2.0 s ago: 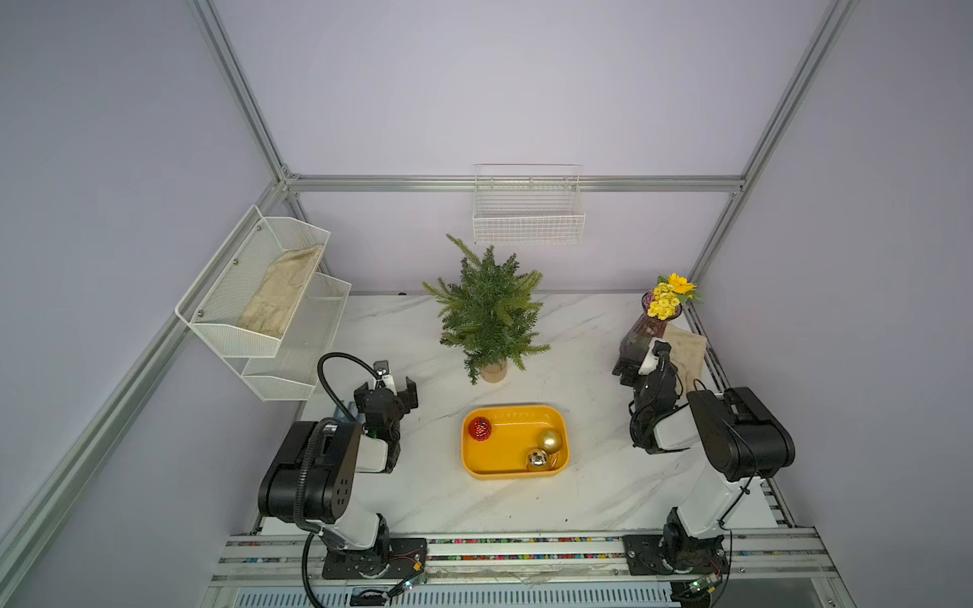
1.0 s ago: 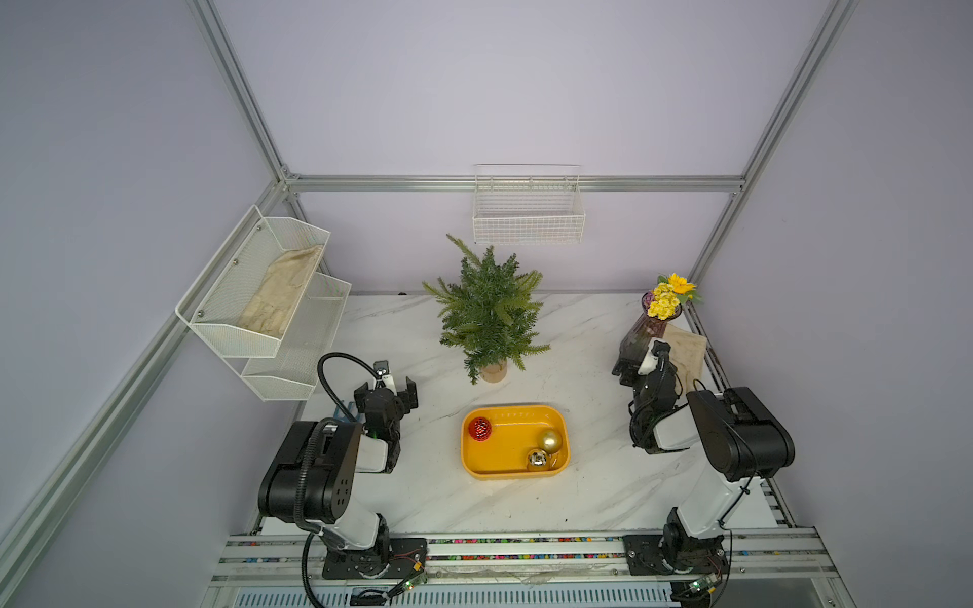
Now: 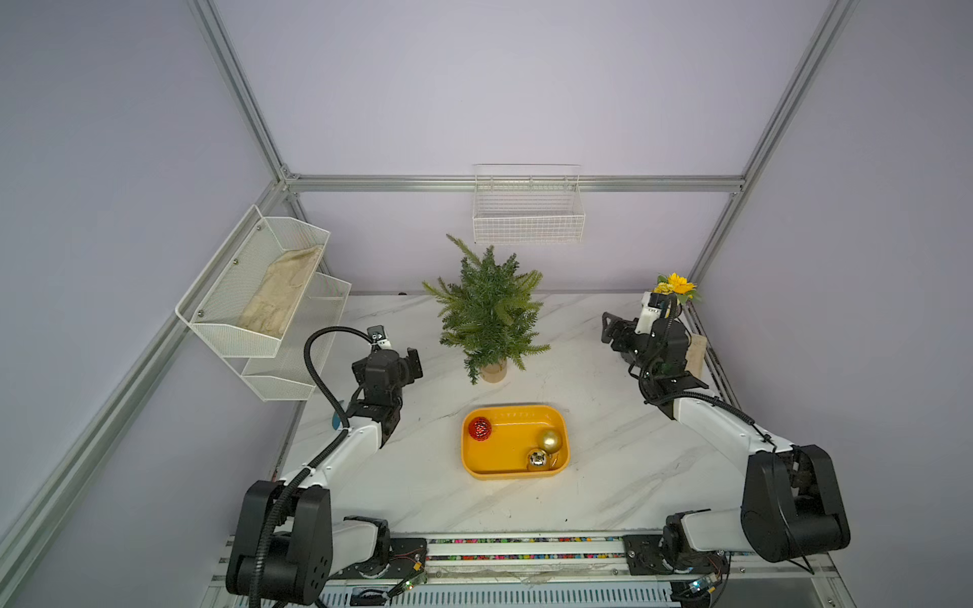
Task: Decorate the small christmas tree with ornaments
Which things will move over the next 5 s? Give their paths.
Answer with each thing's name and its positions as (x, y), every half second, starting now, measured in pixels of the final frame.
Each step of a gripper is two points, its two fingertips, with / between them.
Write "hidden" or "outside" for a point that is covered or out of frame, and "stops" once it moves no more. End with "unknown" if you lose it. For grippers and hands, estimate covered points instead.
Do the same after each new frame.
red ball ornament: (479, 429) (479, 429) (479, 429) (479, 429) (479, 429) hidden hidden hidden (483, 429) (496, 401) (505, 365)
robot's left gripper: (369, 359)/(409, 351) (405, 402)/(443, 397) (385, 400)/(425, 392) (382, 400)/(422, 392) (383, 400)/(423, 393) (383, 400)/(423, 393) (385, 400)/(424, 393) (385, 400)/(424, 393) (385, 400)/(424, 393) (395, 392)/(434, 387) (464, 376)/(499, 391)
robot's right gripper: (605, 315)/(633, 320) (549, 381)/(571, 384) (495, 432)/(516, 432) (478, 444)/(496, 424) (485, 448)/(487, 416) (480, 446)/(476, 416) (482, 448)/(477, 422) (482, 446)/(477, 423) (481, 437)/(480, 413) (487, 415)/(494, 392) (494, 371)/(505, 360)

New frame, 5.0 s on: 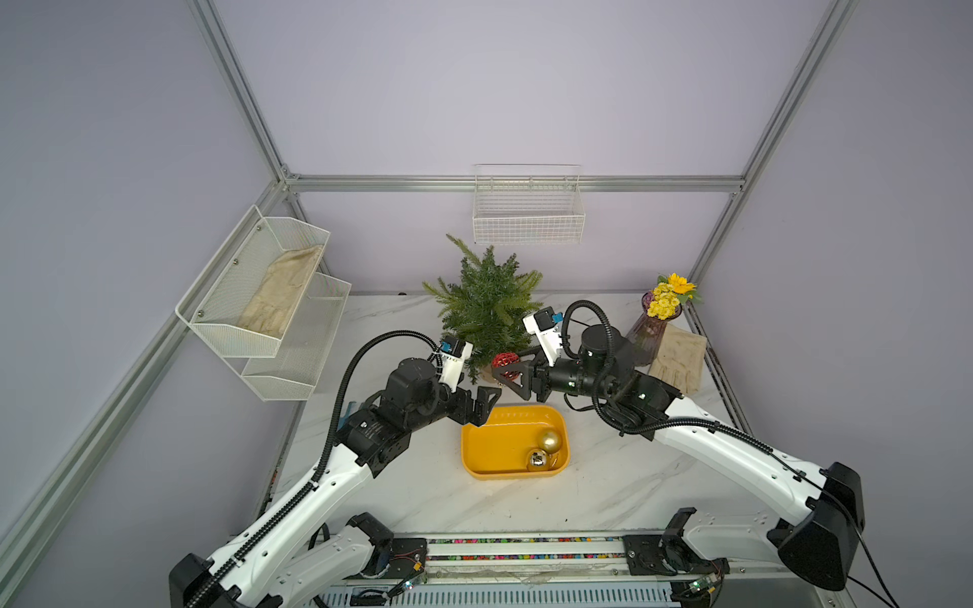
red ball ornament: (505, 365) (519, 365) (528, 371) (533, 369) (535, 368) (531, 371) (526, 385) (532, 397) (532, 397) (532, 394) (533, 378)
robot's left gripper: (464, 376)/(499, 391) (493, 351)/(529, 385) (505, 343)/(536, 373) (518, 351)/(539, 375) (521, 352)/(540, 375) (526, 356)/(542, 379) (528, 365)/(543, 395) (537, 376)/(549, 410) (538, 375)/(550, 409) (536, 370)/(552, 412) (505, 362)/(531, 407)
robot's right gripper: (494, 371)/(505, 360) (505, 358)/(514, 365) (508, 363)/(514, 373) (511, 360)/(517, 370) (514, 359)/(519, 369) (515, 358)/(521, 371) (529, 367)/(524, 373) (531, 393)/(524, 395) (532, 398)/(524, 399) (531, 399)/(525, 400) (531, 376)/(529, 376)

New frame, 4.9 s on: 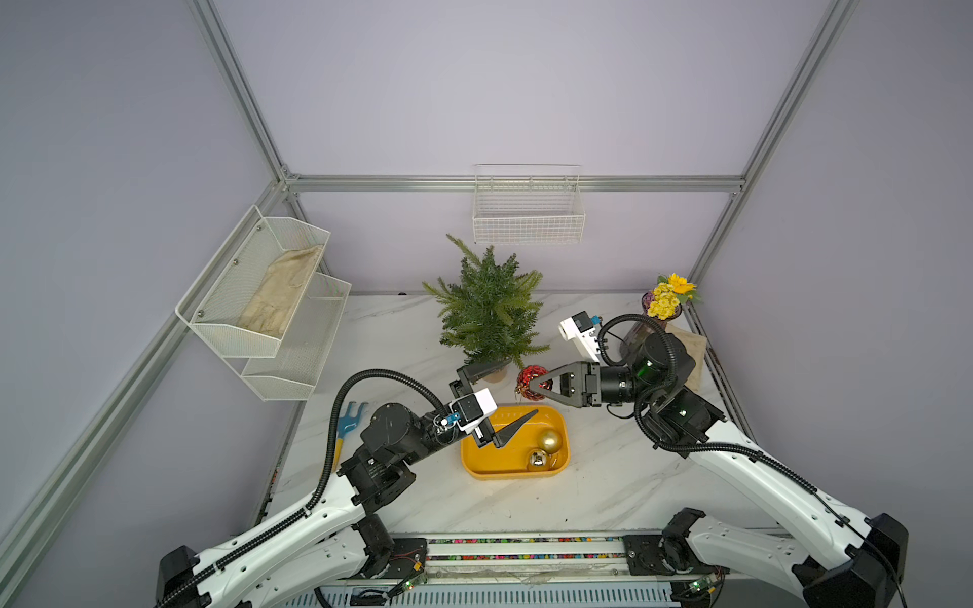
red ball ornament: (532, 383) (537, 356) (535, 358) (535, 356) (540, 350) (548, 316) (552, 281) (556, 259) (557, 255) (558, 257) (556, 263)
robot's left gripper: (513, 362)/(537, 409) (497, 371)/(521, 398) (502, 363)/(524, 386) (511, 368)/(516, 373) (506, 364)/(516, 374) (481, 355)/(496, 366) (440, 340)/(458, 347) stops
robot's right gripper: (531, 385)/(527, 385) (530, 357)/(534, 356) (525, 360)/(533, 361) (526, 361)/(536, 362) (530, 351)/(541, 352) (536, 315)/(550, 316) (546, 270)/(563, 273) (545, 257)/(561, 262) (545, 252)/(561, 257) (546, 256)/(563, 260) (546, 263)/(562, 267)

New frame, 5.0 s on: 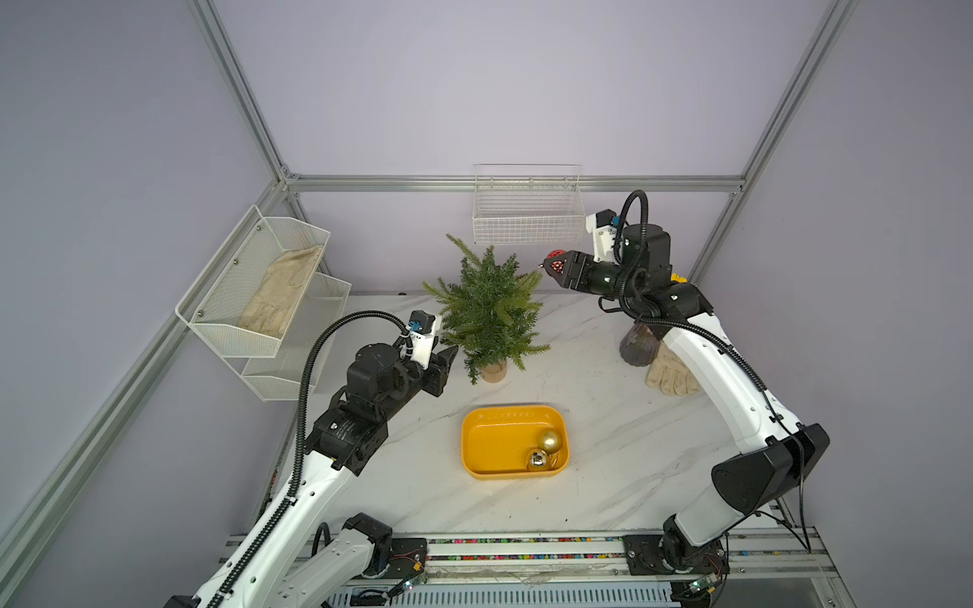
red ball ornament: (556, 263) (559, 266) (561, 270) (562, 274) (564, 263) (561, 264) (563, 263) (562, 268) (563, 275) (564, 279) (561, 286)
robot's right gripper: (546, 263)/(562, 267) (548, 265)/(564, 269) (549, 274)/(565, 277) (551, 273)/(567, 276) (551, 263)/(567, 267) (549, 264)/(565, 268) (552, 264)/(570, 268) (550, 270)/(567, 273) (551, 274)/(568, 277) (551, 282)/(568, 285) (549, 285)/(565, 288)

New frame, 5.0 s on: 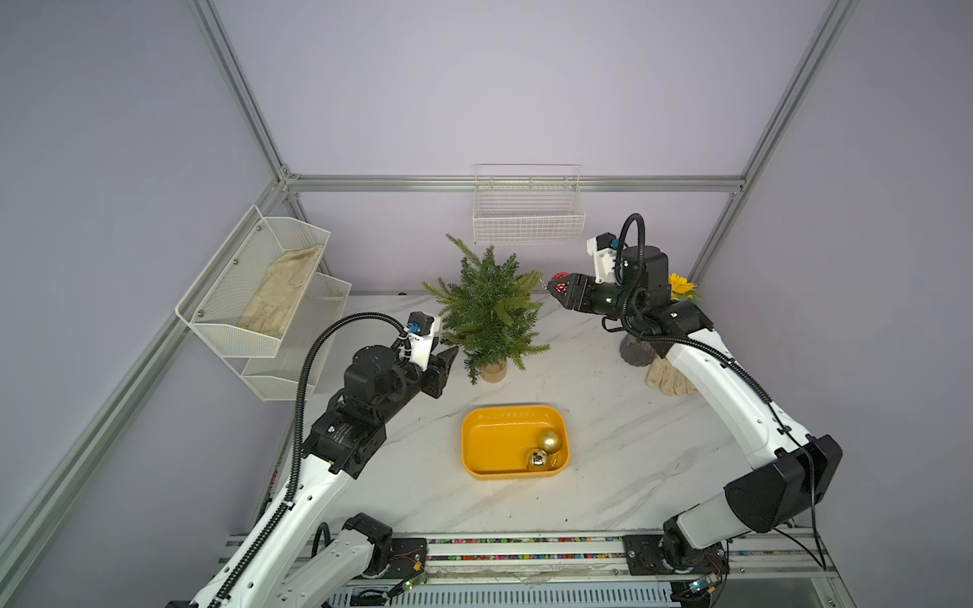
red ball ornament: (561, 286) (544, 306) stops
shiny silver ball ornament: (537, 459) (537, 459) (537, 459) (537, 459) hidden hidden hidden (515, 432) (513, 416) (511, 393) (515, 363)
robot's left gripper: (439, 340)/(457, 349) (440, 340)/(458, 349) (442, 341)/(460, 350) (443, 359)/(463, 369) (439, 362)/(459, 372) (439, 362)/(459, 373) (439, 362)/(459, 373) (439, 362)/(459, 373) (453, 364)/(474, 378) (493, 381)/(512, 411) (474, 369)/(498, 396)
robot's right gripper: (549, 285)/(565, 288) (550, 286)/(570, 290) (559, 326)/(578, 327) (525, 424)/(546, 420) (526, 462)/(549, 458) (523, 465)/(546, 461) (520, 459)/(542, 455) (511, 445)/(532, 441) (502, 424)/(523, 422) (500, 394)/(519, 394) (507, 366)/(524, 368)

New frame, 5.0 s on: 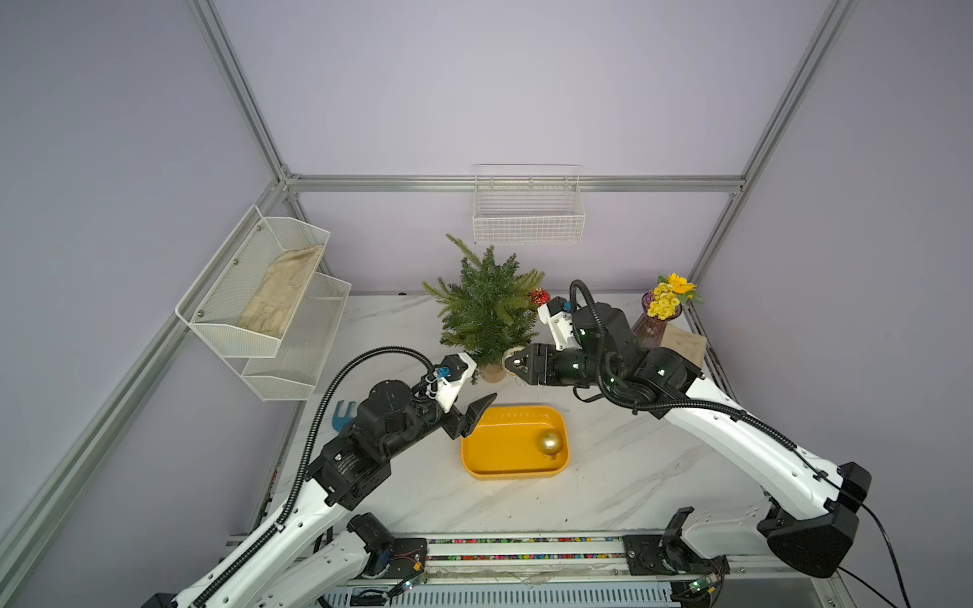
shiny silver ball ornament: (515, 360) (500, 315) (473, 286) (476, 266) (476, 258) (476, 256) (476, 255) (482, 256) (492, 262) (494, 277) (489, 301)
robot's left gripper: (470, 368)/(495, 394) (425, 351)/(448, 361) (424, 336)/(443, 342) (436, 302)/(455, 309) (449, 291)/(466, 298) (454, 284)/(469, 290) (456, 281)/(470, 286) (463, 278)/(474, 282) stops
robot's right gripper: (507, 363)/(525, 365) (492, 319)/(508, 320) (465, 290)/(482, 292) (472, 258)/(487, 262) (467, 261)/(482, 264) (467, 260)/(482, 263) (466, 258)/(482, 262) (471, 258)/(488, 262) (482, 262)/(499, 266) (485, 282)/(501, 285) (483, 296)/(498, 299)

